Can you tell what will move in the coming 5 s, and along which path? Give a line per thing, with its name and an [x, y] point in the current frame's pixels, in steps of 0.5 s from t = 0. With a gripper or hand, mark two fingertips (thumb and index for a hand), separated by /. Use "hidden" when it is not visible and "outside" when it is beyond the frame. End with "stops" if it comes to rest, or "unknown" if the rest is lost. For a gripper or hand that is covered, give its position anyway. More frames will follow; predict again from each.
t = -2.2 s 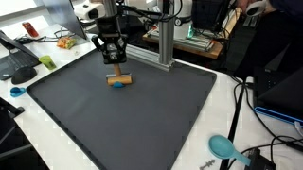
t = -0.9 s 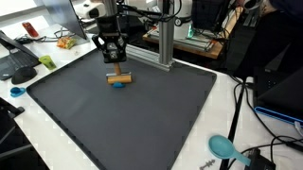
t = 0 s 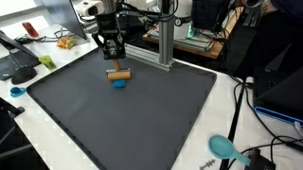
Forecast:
wooden dough roller: [118, 71] [121, 59] [117, 58] [113, 58] [108, 58] [109, 58] [118, 64] [119, 68] [120, 73] [120, 79] [120, 79]
gripper: [110, 55]/[119, 55] [112, 47]/[120, 46] [110, 44]/[118, 44] [105, 40]/[111, 42] [99, 34]/[103, 38] [102, 34]/[105, 38] [111, 42]/[113, 47] [113, 45]/[113, 50] [115, 50]/[113, 56] [115, 55]/[114, 60] [116, 57]/[114, 63]

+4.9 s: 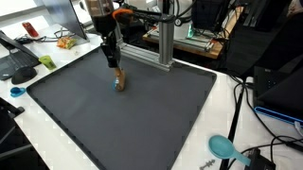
wooden dough roller: [120, 79] [123, 80] [124, 80] [122, 80] [119, 81] [115, 82] [107, 84] [101, 85] [101, 81] [105, 77] [117, 80]
operator's hand: outside outside [287, 0]/[285, 4] [280, 1]/[278, 8] [276, 3]/[275, 13] [273, 5]/[274, 17] [276, 4]/[277, 16] [279, 4]/[280, 15] outside outside outside
gripper: [115, 56]/[114, 62] [117, 58]/[115, 63] [118, 59]/[116, 64] [116, 59]/[114, 64] [110, 59]/[108, 64] [109, 60]/[107, 65] [105, 61]/[103, 66] [99, 63]/[98, 69] [96, 59]/[95, 64] [100, 51]/[101, 56] [114, 58]/[116, 63]

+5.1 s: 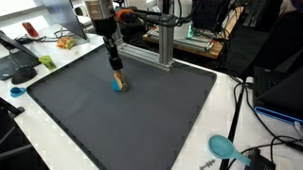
wooden dough roller: [120, 81] [120, 81] [118, 82] [116, 83] [112, 84] [107, 86] [103, 85] [109, 78] [117, 79] [118, 82] [118, 83]
operator's hand: outside [289, 3]/[285, 12] [288, 4]/[284, 15] [286, 5]/[284, 17] [285, 6]/[284, 18] outside outside outside outside outside outside
gripper: [114, 59]/[116, 64] [113, 60]/[116, 65] [111, 61]/[113, 66] [110, 61]/[112, 66] [107, 62]/[109, 67] [103, 65]/[105, 70] [100, 64]/[101, 69] [101, 54]/[102, 59] [112, 56]/[114, 60] [113, 60]/[114, 65] [108, 61]/[109, 67]

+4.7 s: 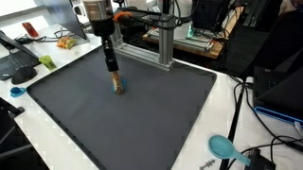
wooden dough roller: [117, 83] [119, 82] [120, 82] [126, 80] [123, 68] [128, 53] [135, 36] [140, 32] [144, 33] [148, 34] [149, 34]
gripper: [111, 60]/[112, 66] [108, 61]/[109, 67] [114, 60]/[116, 66] [119, 59]/[123, 64] [118, 50]/[122, 54] [113, 17]/[120, 19] [125, 6]/[133, 7] [135, 4]/[144, 5] [143, 5]/[150, 5] [144, 10]/[152, 11] [144, 11]/[152, 12]

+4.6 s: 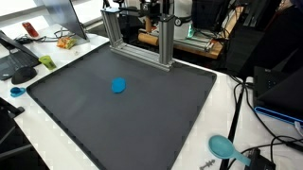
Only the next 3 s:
gripper: [144, 11]/[151, 12] [145, 11]/[153, 12] [143, 9]/[155, 11] [138, 4]/[154, 7] outside [118, 1]/[136, 7] [113, 9]/[131, 15]

